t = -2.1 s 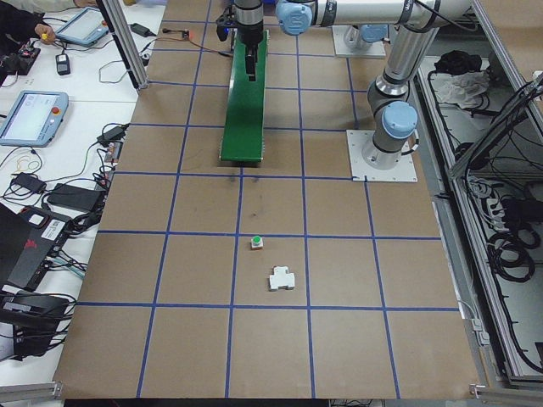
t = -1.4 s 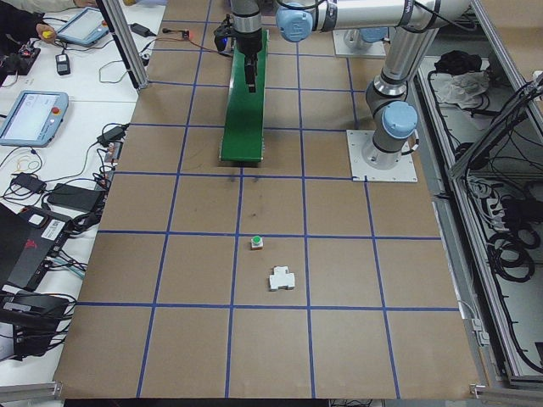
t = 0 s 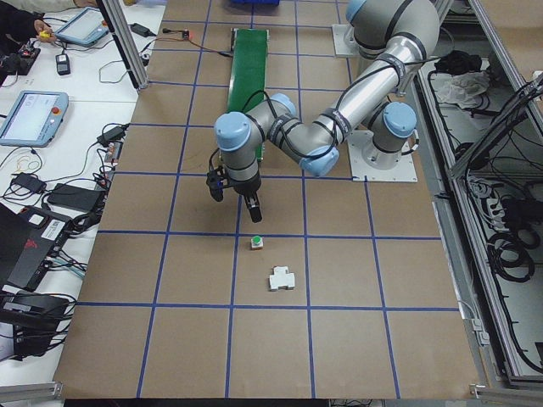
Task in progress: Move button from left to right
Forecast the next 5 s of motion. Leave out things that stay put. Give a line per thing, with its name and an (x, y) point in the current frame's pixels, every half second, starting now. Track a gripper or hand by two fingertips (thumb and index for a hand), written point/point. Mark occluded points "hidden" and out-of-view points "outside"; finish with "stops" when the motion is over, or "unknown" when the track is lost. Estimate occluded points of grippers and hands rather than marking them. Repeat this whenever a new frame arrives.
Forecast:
green push button: (256, 242) (256, 242) (256, 242) (256, 242) (256, 242) (254, 235) (246, 211) (239, 187) (235, 166) (233, 147) (235, 138)
black robot gripper: (256, 222)/(257, 216) (255, 235)/(256, 228) (254, 247)/(255, 240) (254, 255)/(255, 248) (254, 253)/(255, 247) (252, 243)/(253, 238) (245, 218)/(246, 213) (237, 193)/(238, 188) (233, 172)/(234, 167) (232, 153)/(233, 148) (233, 143)/(234, 139)

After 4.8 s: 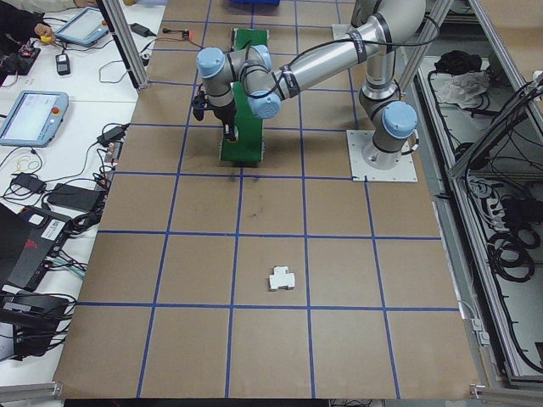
green push button: (232, 136) (238, 141) (241, 140) (242, 132) (243, 121) (245, 110) (245, 98) (246, 88) (247, 79) (248, 70) hidden
black robot gripper: (231, 141)/(232, 137) (237, 147)/(238, 142) (243, 145)/(243, 139) (248, 134)/(248, 129) (251, 121)/(251, 116) (254, 108)/(254, 102) (255, 97)/(255, 92) stops
operator's hand: (53, 35)/(48, 41) (54, 36)/(49, 42) (54, 36)/(49, 42) (54, 36)/(48, 42) (49, 38)/(48, 45) (43, 41)/(47, 49) (39, 43)/(46, 52) stops

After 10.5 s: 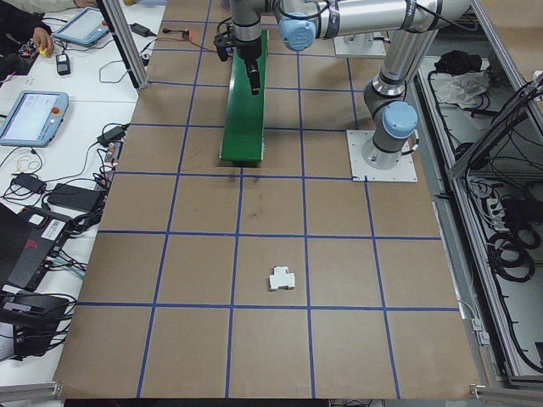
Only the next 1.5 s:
black robot gripper: (255, 95)/(255, 90) (254, 90)/(254, 85) (253, 85)/(253, 81) (252, 81)/(252, 77)

